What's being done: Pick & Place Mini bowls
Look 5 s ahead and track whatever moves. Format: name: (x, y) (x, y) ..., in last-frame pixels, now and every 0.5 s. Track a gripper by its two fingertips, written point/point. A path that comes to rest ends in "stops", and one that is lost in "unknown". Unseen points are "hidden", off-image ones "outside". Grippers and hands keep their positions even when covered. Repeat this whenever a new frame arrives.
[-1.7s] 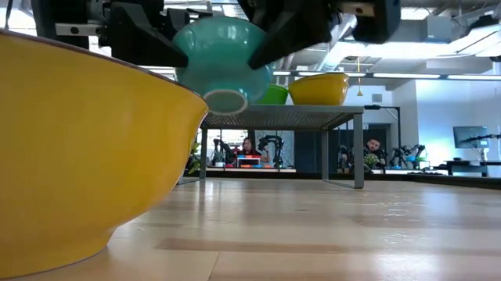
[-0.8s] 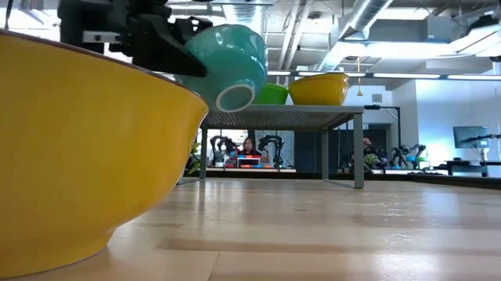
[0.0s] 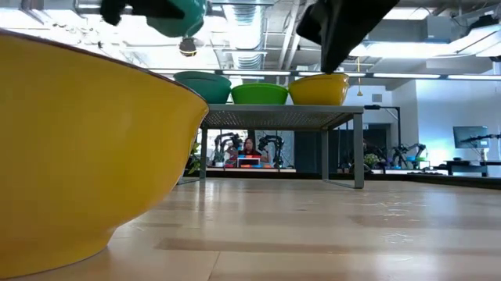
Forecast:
teal bowl: (174, 10) (194, 40) (200, 62) (199, 71) (200, 73) (201, 74) (201, 76) stops
robot's left gripper: (182, 11)/(182, 12) (201, 46)/(201, 46) (196, 62)/(196, 63) (198, 76)/(197, 76) (200, 74)/(197, 76) (199, 57)/(195, 62) (197, 57)/(195, 60) (197, 59)/(197, 59) (199, 42)/(196, 45) (164, 36)/(162, 35) (133, 84)/(127, 85)
robot's right gripper: (326, 73)/(324, 74) (305, 82)/(304, 82) (307, 80)/(306, 81) (307, 80)/(307, 80) (307, 80)/(307, 80) (308, 81)/(307, 81) (308, 81)/(308, 81) (308, 81)/(308, 81) (296, 79)/(296, 79) (280, 92)/(278, 96) (421, 81)/(416, 98)

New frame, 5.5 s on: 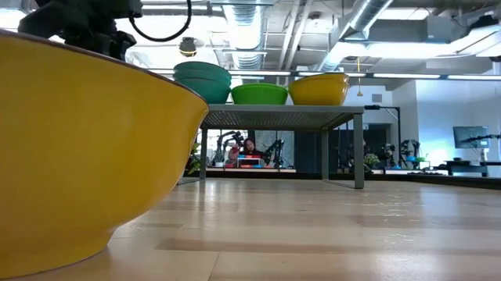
green bowl: hidden hidden hidden hidden hidden hidden (498, 140) (445, 122) (357, 92) (269, 62) (266, 78)
robot's left gripper: (130, 90)/(124, 91) (133, 88)/(126, 89) (134, 87)/(128, 88) (137, 86)/(130, 86) (138, 85)/(132, 85) (141, 83)/(135, 83) (143, 82)/(137, 81) (144, 81)/(138, 81) (145, 80)/(140, 79) (148, 78)/(142, 77) (149, 76)/(144, 76)
robot's right gripper: outside outside outside outside outside outside outside (407, 72)/(407, 72) (282, 46)/(282, 46) (265, 57)/(265, 57) (265, 77)/(265, 77)

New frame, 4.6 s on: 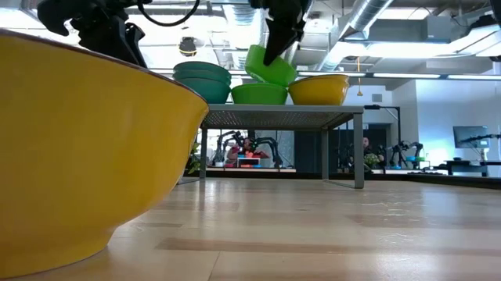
green bowl: (270, 66) (265, 80) (265, 91) stops
yellow bowl: (78, 148) (78, 148) (78, 148) (78, 148) (78, 148) (78, 148) (78, 148) (77, 120) (83, 130) (89, 139) (90, 138)
robot's left gripper: (148, 77)/(143, 77) (150, 76)/(145, 75) (151, 75)/(146, 74) (155, 72)/(150, 71) (154, 60)/(148, 52) (143, 44)/(130, 26) (127, 83)/(110, 58) (76, 127)/(46, 99) (92, 14)/outside (85, 128)/(58, 103) (90, 122)/(67, 95)
robot's right gripper: (265, 63)/(265, 63) (262, 74)/(262, 75) (261, 71)/(261, 71) (270, 33)/(270, 36) (311, 16)/(307, 23) (360, 68)/(355, 73) (353, 38)/(347, 47) (373, 103)/(366, 109) (314, 96)/(311, 103) (293, 110)/(292, 116) (292, 106)/(291, 112)

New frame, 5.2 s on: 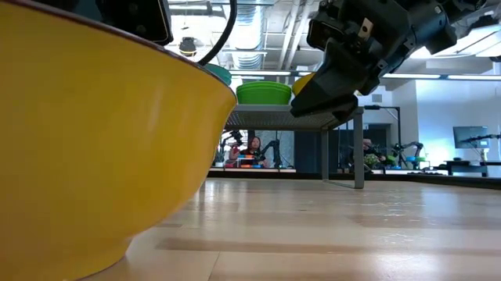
yellow bowl: (91, 138) (81, 112) (113, 100) (157, 127) (173, 119) (165, 120) (173, 119) (197, 124) (222, 130) (271, 76) (313, 17)
robot's left gripper: (99, 128)/(78, 103) (95, 171)/(79, 157) (145, 120)/(145, 119) (172, 119)/(172, 118) (165, 123)/(165, 122) (164, 124)/(164, 123) (164, 122)/(164, 121) (169, 122)/(171, 113) (190, 85)/(193, 68) (168, 38)/(163, 21) outside
robot's right gripper: (292, 106)/(291, 112) (292, 106)/(290, 111) (282, 50)/(274, 57) (268, 17)/(254, 30) (222, 64)/(212, 65) (214, 100)/(201, 99) (215, 110)/(210, 108) (214, 108)/(212, 108) (238, 113)/(237, 113) (294, 69)/(293, 70) (341, 10)/(341, 10)

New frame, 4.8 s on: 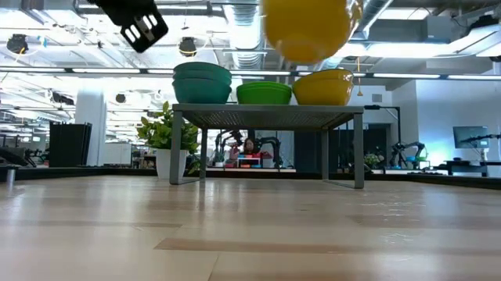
yellow bowl: (310, 20) (318, 14) (323, 54) (323, 70) (323, 75) stops
robot's left gripper: (150, 12)/(147, 7) outside outside outside outside outside outside outside (116, 16)/(116, 16) (109, 2)/(108, 1) (118, 17)/(118, 17)
robot's right gripper: (326, 3)/(325, 4) (328, 9)/(328, 9) (328, 46)/(328, 46) (328, 66)/(328, 66) (329, 68)/(328, 68) (323, 33)/(322, 35) outside outside outside/(400, 5) (410, 37)/(404, 42) (396, 61)/(393, 65)

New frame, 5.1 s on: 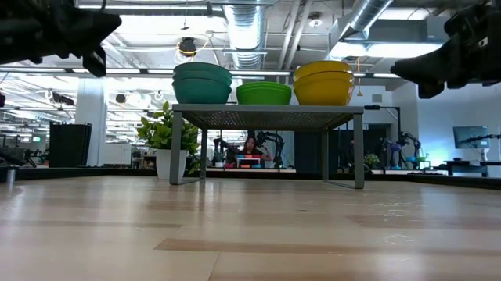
robot's left gripper: (120, 21)/(119, 21) (127, 39)/(126, 39) (130, 51)/(129, 51) stops

